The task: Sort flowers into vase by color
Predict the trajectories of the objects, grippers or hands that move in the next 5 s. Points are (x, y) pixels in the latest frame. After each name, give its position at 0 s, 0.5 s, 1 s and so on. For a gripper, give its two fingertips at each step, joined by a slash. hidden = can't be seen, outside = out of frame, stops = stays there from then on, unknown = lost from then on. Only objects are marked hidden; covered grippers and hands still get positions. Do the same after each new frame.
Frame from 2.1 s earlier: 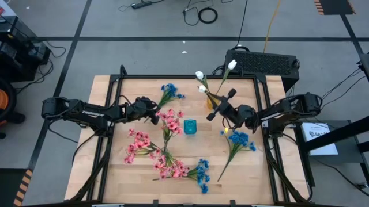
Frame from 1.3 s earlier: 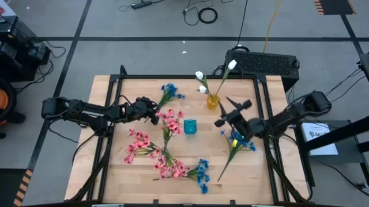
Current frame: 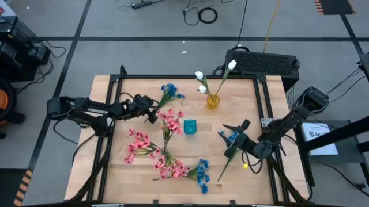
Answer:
blue flower bunch: (167, 97) (167, 97) (168, 98) (170, 85) (162, 65) (150, 53) (139, 46) (131, 42) (136, 47) (140, 50) (143, 53)
robot's left gripper: (152, 102)/(158, 109) (153, 102)/(159, 110) (157, 107)/(158, 109) (160, 99)/(160, 100) (161, 80)/(161, 80) (150, 70)/(150, 70) (147, 62)/(147, 63) (148, 63)/(148, 64) (154, 69)/(154, 70) (156, 71)/(156, 72) (161, 74)/(161, 75)
robot's right gripper: (218, 132)/(222, 125) (212, 131)/(216, 124) (209, 129)/(213, 121) (209, 129)/(212, 121) (208, 131)/(211, 123) (207, 125)/(210, 117) (202, 92)/(205, 82) (182, 86)/(182, 76) (164, 87)/(165, 77) (165, 90)/(164, 80) (165, 88)/(164, 81)

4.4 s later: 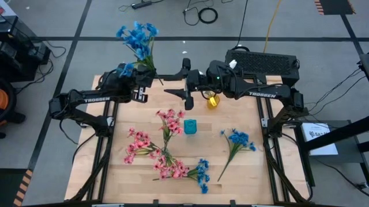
blue flower bunch: (140, 49) (142, 52) (145, 55) (146, 58) (147, 61) (148, 64) (145, 66) (143, 67) (142, 67) (144, 68) (146, 68)
robot's left gripper: (156, 70)/(156, 72) (161, 74)/(161, 75) (161, 74)/(161, 75) (165, 73)/(164, 79) (163, 69)/(162, 79) (167, 71)/(169, 82) (166, 75)/(166, 76) (147, 61)/(147, 62) (151, 59)/(151, 60) (154, 62)/(154, 63) (155, 63)/(155, 64)
robot's right gripper: (165, 90)/(164, 80) (165, 88)/(164, 81) (165, 83)/(165, 82) (165, 84)/(165, 84) (176, 81)/(176, 81) (180, 82)/(180, 82) (181, 84)/(181, 84) (179, 86)/(179, 86) (169, 92)/(168, 81) (170, 87)/(170, 78) (168, 87)/(168, 80)

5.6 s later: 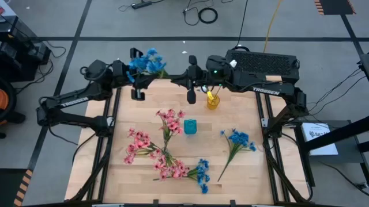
blue flower bunch: (150, 67) (155, 61) (157, 57) (157, 59) (157, 62) (156, 64) (140, 56) (140, 56) (151, 63) (163, 71) (173, 80)
robot's left gripper: (158, 65)/(159, 74) (169, 69)/(170, 81) (174, 68)/(175, 80) (173, 71)/(174, 78) (173, 72)/(173, 78) (172, 75)/(172, 76) (160, 69)/(160, 70) (157, 67)/(157, 68) (164, 76)/(164, 77) (175, 80)/(175, 81) (182, 94)/(182, 95)
robot's right gripper: (171, 79)/(171, 79) (174, 78)/(174, 78) (174, 78)/(174, 78) (174, 79)/(174, 79) (174, 79)/(174, 79) (174, 83)/(175, 80) (203, 91)/(203, 81) (215, 115)/(214, 107) (219, 119)/(217, 112) (219, 120)/(218, 112) (218, 117)/(218, 109)

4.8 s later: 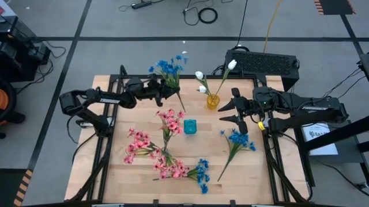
blue flower bunch: (171, 75) (175, 85) (177, 93) (180, 97) (182, 102) (182, 105) (182, 107) stops
robot's left gripper: (179, 88)/(179, 89) (183, 99)/(183, 100) (185, 104)/(185, 106) (186, 106)/(186, 107) (187, 112)/(187, 113) (187, 111)/(187, 113) (187, 110)/(187, 116) (183, 107)/(183, 116) (170, 103)/(171, 111) (159, 100)/(162, 108) (157, 101)/(160, 109)
robot's right gripper: (219, 119)/(218, 111) (218, 117)/(218, 109) (218, 117)/(218, 109) (218, 116)/(217, 109) (218, 116)/(217, 109) (217, 117)/(216, 109) (217, 117)/(216, 109) (217, 117)/(217, 110) (217, 117)/(217, 110) (225, 114)/(226, 108) (236, 137)/(238, 133)

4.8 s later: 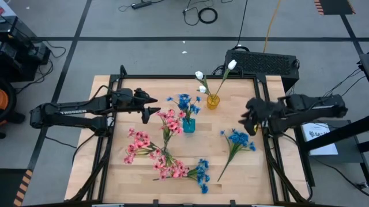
blue flower bunch: (236, 147) (236, 147) (236, 147) (236, 146) (235, 145) (234, 144) (229, 142) (227, 130) (229, 112) (230, 106) (238, 92)
robot's left gripper: (157, 101)/(160, 109) (157, 108)/(160, 115) (157, 116)/(159, 123) (157, 117)/(159, 125) (157, 117)/(159, 125) (156, 117)/(159, 125) (157, 119)/(158, 127) (157, 119)/(158, 127) (155, 118)/(156, 126) (150, 109)/(152, 118) (146, 102)/(148, 111)
robot's right gripper: (238, 122)/(240, 117) (233, 147)/(238, 143) (236, 156)/(243, 153) (229, 156)/(237, 155) (230, 153)/(237, 152) (229, 150)/(234, 150) (232, 153)/(232, 153) (228, 144)/(228, 144) (237, 113)/(237, 112) (230, 112)/(230, 112) (230, 102)/(230, 102)

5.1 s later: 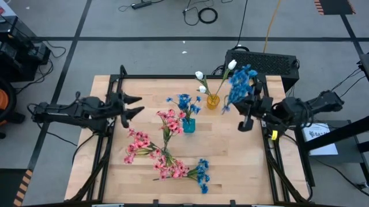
blue flower bunch: (240, 89) (239, 89) (235, 81) (230, 83) (229, 83) (229, 83) (227, 84) (223, 86) (218, 88) stops
robot's left gripper: (143, 99)/(145, 108) (134, 77)/(138, 88) (172, 81)/(175, 95) (194, 89)/(196, 102) (194, 96)/(194, 107) (197, 100)/(197, 107) (196, 102)/(196, 102) (190, 99)/(190, 99) (184, 99)/(184, 100) (183, 102)/(183, 103) (184, 99)/(184, 100)
robot's right gripper: (229, 98)/(229, 98) (225, 96)/(225, 95) (223, 88)/(223, 88) (214, 89)/(214, 89) (212, 88)/(212, 88) (213, 88)/(213, 88) (212, 88)/(212, 88) (207, 95)/(207, 87) (203, 103)/(202, 89) (197, 101)/(197, 87) (195, 90)/(195, 89)

